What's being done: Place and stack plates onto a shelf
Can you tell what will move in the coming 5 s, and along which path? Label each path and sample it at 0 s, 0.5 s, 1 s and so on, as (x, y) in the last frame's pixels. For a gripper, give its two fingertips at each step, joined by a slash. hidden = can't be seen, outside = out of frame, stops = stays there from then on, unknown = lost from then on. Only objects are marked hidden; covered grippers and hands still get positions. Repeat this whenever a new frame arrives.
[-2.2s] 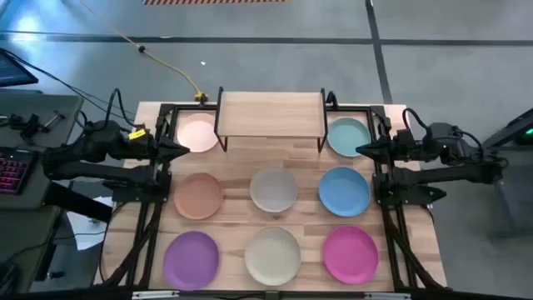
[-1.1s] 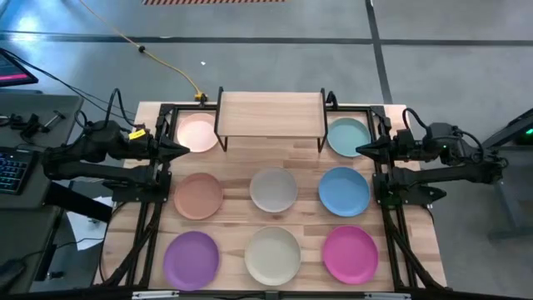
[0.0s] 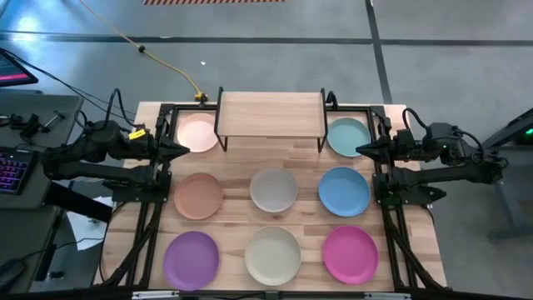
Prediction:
robot's left gripper: (191, 150)/(191, 150) (191, 150)/(191, 150) (191, 150)/(191, 150) (191, 150)/(191, 150) (191, 150)/(191, 150) (191, 150)/(191, 150) (190, 147)/(190, 147) (189, 147)/(189, 147) (191, 160)/(191, 160) (196, 166)/(196, 166) (196, 164)/(196, 164)
robot's right gripper: (355, 150)/(355, 150) (355, 150)/(355, 150) (355, 150)/(355, 150) (355, 150)/(355, 150) (355, 150)/(355, 150) (354, 149)/(354, 149) (348, 151)/(348, 151) (327, 151)/(327, 151) (333, 154)/(333, 154) (335, 163)/(335, 163) (334, 163)/(334, 163)

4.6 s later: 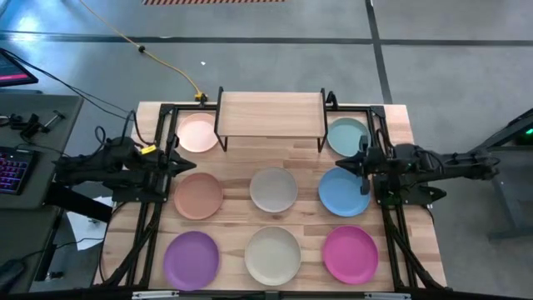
robot's right gripper: (335, 163)/(335, 163) (334, 164)/(334, 164) (335, 164)/(335, 164) (334, 165)/(335, 160) (336, 153)/(339, 145) (353, 129)/(358, 122) (354, 126)/(358, 119) (354, 143)/(357, 137) (350, 147)/(352, 141) (348, 152)/(350, 146) (351, 158)/(352, 152)

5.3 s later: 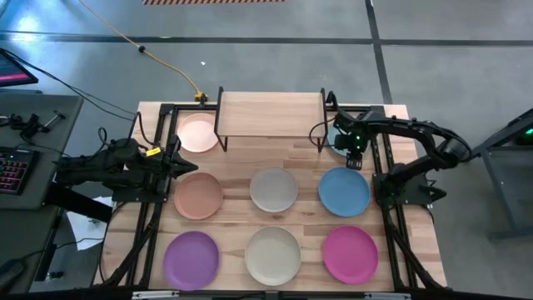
teal plate: (349, 137) (349, 137) (350, 137) (350, 137) (350, 135) (351, 133) (351, 130) (351, 126) (351, 112) (351, 98) (346, 86)
robot's right gripper: (351, 160)/(352, 154) (349, 160)/(350, 155) (350, 158)/(350, 158) (351, 156)/(351, 156) (351, 154)/(351, 154) (351, 151)/(351, 151) (350, 149)/(350, 149) (350, 145)/(350, 145) (349, 143)/(349, 143) (351, 124)/(351, 124) (350, 105)/(350, 105)

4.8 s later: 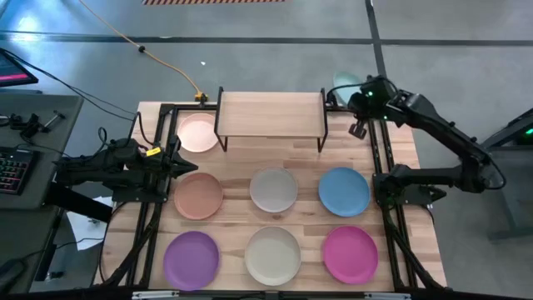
teal plate: (351, 90) (340, 81) (314, 93) (297, 106) (293, 112) stops
robot's right gripper: (351, 110)/(351, 110) (342, 104)/(342, 104) (321, 113)/(321, 113) (307, 128)/(307, 128) (305, 131)/(305, 131) (307, 130)/(307, 130) (307, 131)/(307, 131) (307, 132)/(307, 129) (306, 127)/(305, 122) (299, 156)/(297, 151) (296, 185)/(294, 181)

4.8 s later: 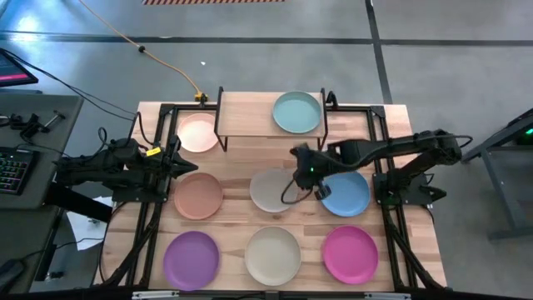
light grey plate: (273, 189) (273, 189) (273, 189) (273, 189) (273, 189) (273, 189) (272, 187) (271, 186) (268, 182) (266, 177) (268, 158)
robot's right gripper: (297, 178)/(295, 174) (293, 192)/(291, 188) (289, 204)/(286, 200) (288, 211)/(286, 207) (288, 210)/(285, 206) (287, 207)/(286, 207) (286, 206)/(286, 206) (284, 203)/(284, 203) (283, 201)/(283, 201) (282, 194)/(282, 194) (282, 178)/(282, 178)

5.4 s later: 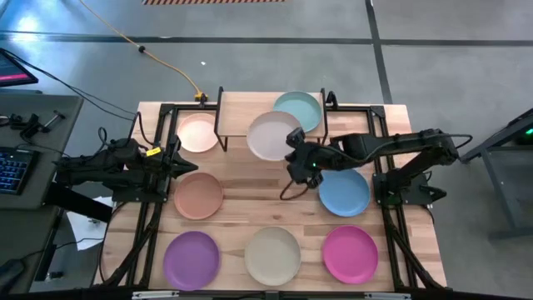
light grey plate: (275, 136) (288, 108) (295, 106) (298, 106) (298, 107) stops
robot's left gripper: (198, 168)/(198, 168) (198, 168)/(198, 168) (198, 168)/(198, 168) (198, 168)/(198, 168) (198, 168)/(198, 168) (198, 168)/(198, 168) (198, 168)/(198, 168) (198, 168)/(198, 168) (198, 168)/(198, 168) (198, 158)/(198, 158) (198, 146)/(198, 146)
robot's right gripper: (286, 157)/(286, 157) (294, 129)/(294, 129) (298, 121)/(298, 121) (299, 124)/(299, 124) (298, 128)/(298, 128) (299, 130)/(299, 130) (298, 131)/(298, 131) (299, 133)/(298, 129) (297, 133)/(297, 128) (295, 140)/(294, 135) (295, 152)/(294, 147)

